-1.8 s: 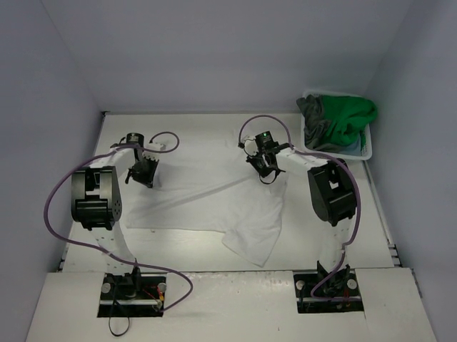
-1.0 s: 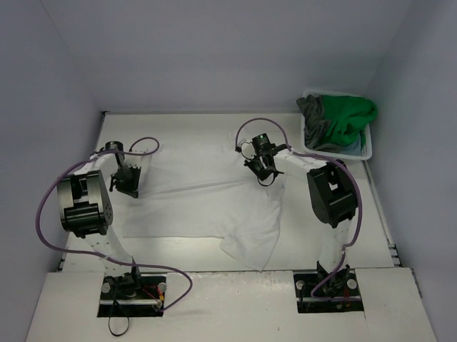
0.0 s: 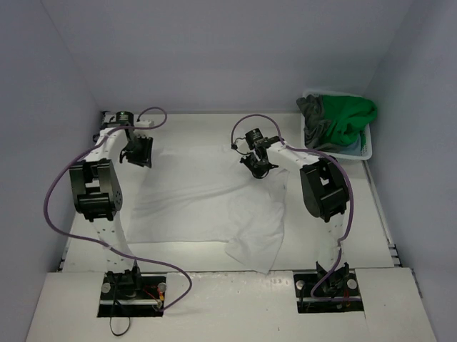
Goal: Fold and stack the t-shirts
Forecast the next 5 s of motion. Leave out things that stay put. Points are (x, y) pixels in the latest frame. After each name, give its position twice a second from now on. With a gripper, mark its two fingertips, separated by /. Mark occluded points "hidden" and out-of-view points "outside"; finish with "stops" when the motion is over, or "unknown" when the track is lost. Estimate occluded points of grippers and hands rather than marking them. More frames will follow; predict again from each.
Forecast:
white t-shirt: (213, 197) (212, 197) (212, 196) (211, 196) (211, 195) (211, 195) (210, 194) (208, 191) stops
robot's left gripper: (144, 166)/(150, 167) (147, 163)/(155, 164) (140, 160)/(147, 161) (137, 140)/(145, 141) (145, 148)/(153, 149) (148, 149)/(150, 149) (143, 146)/(145, 147) (143, 130)/(148, 131) (131, 132)/(145, 135) (131, 142)/(147, 146) (138, 174)/(152, 179)
robot's right gripper: (257, 178)/(258, 177) (256, 178)/(257, 177) (256, 178)/(257, 177) (256, 178)/(257, 177) (256, 178)/(257, 177) (256, 178)/(257, 177) (256, 178)/(256, 177) (254, 178)/(255, 177) (257, 177)/(259, 175) (262, 169)/(264, 167) (260, 179)/(261, 178)

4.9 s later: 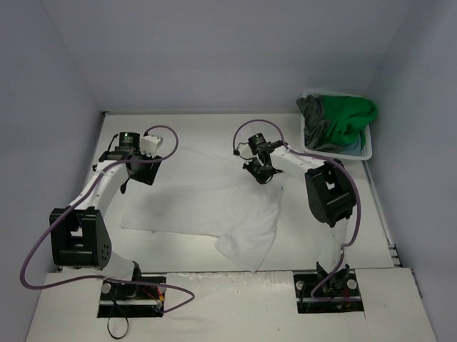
white t-shirt: (208, 190) (212, 184) (217, 179) stops
robot's left gripper: (138, 175)/(152, 180) (139, 176)/(153, 181) (140, 176)/(154, 181) (140, 194)/(153, 203) (141, 216)/(151, 228) (142, 213)/(151, 225) (144, 213)/(153, 225) (145, 213)/(154, 224) (143, 210)/(155, 225) (145, 216)/(155, 232) (144, 219)/(154, 234)
robot's right gripper: (261, 183)/(261, 183) (260, 167)/(261, 166) (262, 166)/(268, 161) (253, 187)/(260, 175) (264, 232)/(267, 214) (266, 243)/(266, 224) (265, 244)/(264, 232) (265, 239)/(265, 238) (263, 234)/(263, 233) stops

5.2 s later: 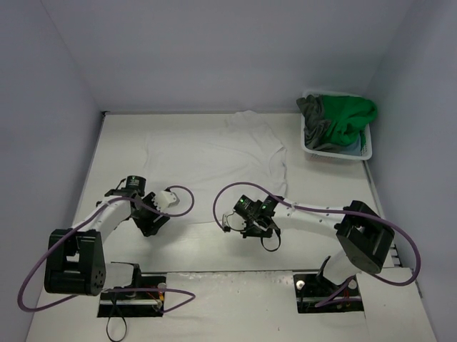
white t-shirt: (218, 178) (217, 177) (217, 175) (216, 171) (216, 164) (216, 160) stops
robot's left gripper: (146, 219)/(154, 232) (149, 218)/(152, 222) (147, 220)/(148, 221) (145, 213)/(146, 214) (145, 201)/(146, 202) (145, 183)/(147, 185) (147, 174)/(149, 175) (149, 171)/(154, 176) (146, 165)/(153, 170) (142, 141)/(153, 147) (151, 131)/(162, 136)
robot's right gripper: (264, 232)/(264, 231) (264, 229)/(264, 228) (267, 217)/(268, 216) (270, 191)/(270, 190) (267, 171)/(268, 169) (267, 159)/(268, 157) (270, 156)/(270, 155) (267, 161)/(267, 160) (270, 151)/(274, 143) (269, 115)/(277, 108) (259, 126)/(268, 121)

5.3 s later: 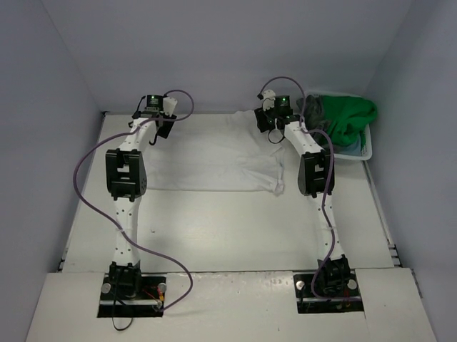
white t-shirt: (216, 157) (216, 157) (217, 159) (216, 167) (215, 176) stops
robot's left gripper: (152, 130)/(164, 135) (153, 135)/(164, 140) (152, 139)/(164, 144) (151, 148)/(163, 153) (150, 158)/(162, 163) (148, 142)/(160, 148) (152, 140)/(163, 146) (154, 138)/(165, 144) (150, 138)/(162, 144) (150, 143)/(161, 149) (154, 145)/(160, 148)
robot's right gripper: (259, 127)/(268, 122) (260, 127)/(264, 125) (265, 132)/(274, 129) (274, 139)/(281, 136) (277, 148)/(285, 145) (275, 137)/(284, 134) (275, 138)/(283, 135) (277, 140)/(285, 137) (277, 145)/(285, 142) stops

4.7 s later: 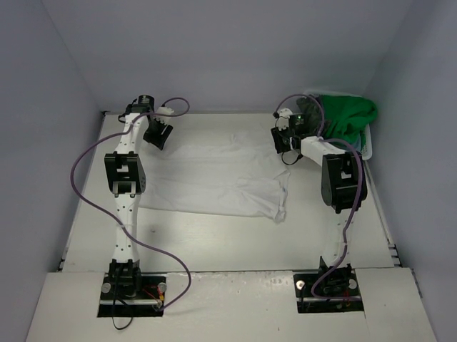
white t-shirt: (214, 177) (214, 176) (214, 175) (214, 175) (214, 175) (214, 175) (214, 175) (214, 175) (214, 175) (213, 181) (213, 187)
robot's left gripper: (150, 144)/(162, 150) (156, 146)/(160, 147) (158, 146)/(160, 147) (159, 146)/(161, 147) (160, 146)/(161, 147) (160, 146)/(161, 147) (160, 148)/(162, 149) (162, 151)/(163, 152) (159, 152)/(161, 153) (154, 154)/(156, 154) (153, 169)/(155, 169)
robot's right gripper: (277, 148)/(285, 144) (276, 148)/(284, 145) (267, 131)/(276, 126) (259, 132)/(268, 128) (251, 134)/(260, 129) (254, 132)/(255, 131) (258, 134)/(259, 133) (261, 128)/(262, 127) (262, 130)/(263, 130) (258, 142)/(259, 142) (253, 153)/(254, 152)

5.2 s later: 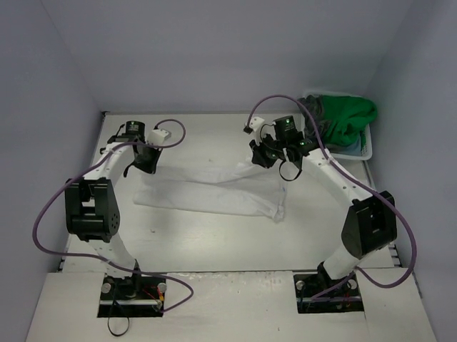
robot's left gripper: (152, 171)/(154, 172) (152, 181)/(153, 182) (151, 188)/(153, 188) (149, 200)/(153, 203) (147, 205)/(149, 207) (146, 202)/(151, 205) (146, 197)/(149, 200) (147, 181)/(150, 184) (148, 186)/(151, 188) (149, 190)/(152, 192) (151, 196)/(154, 198)
robot's right gripper: (252, 161)/(253, 160) (250, 190)/(253, 185) (254, 198)/(256, 194) (256, 207)/(260, 200) (260, 210)/(262, 205) (262, 209)/(263, 206) (263, 208)/(264, 205) (259, 200)/(267, 186) (258, 197)/(259, 195) (253, 205)/(253, 204) (262, 198)/(263, 197)

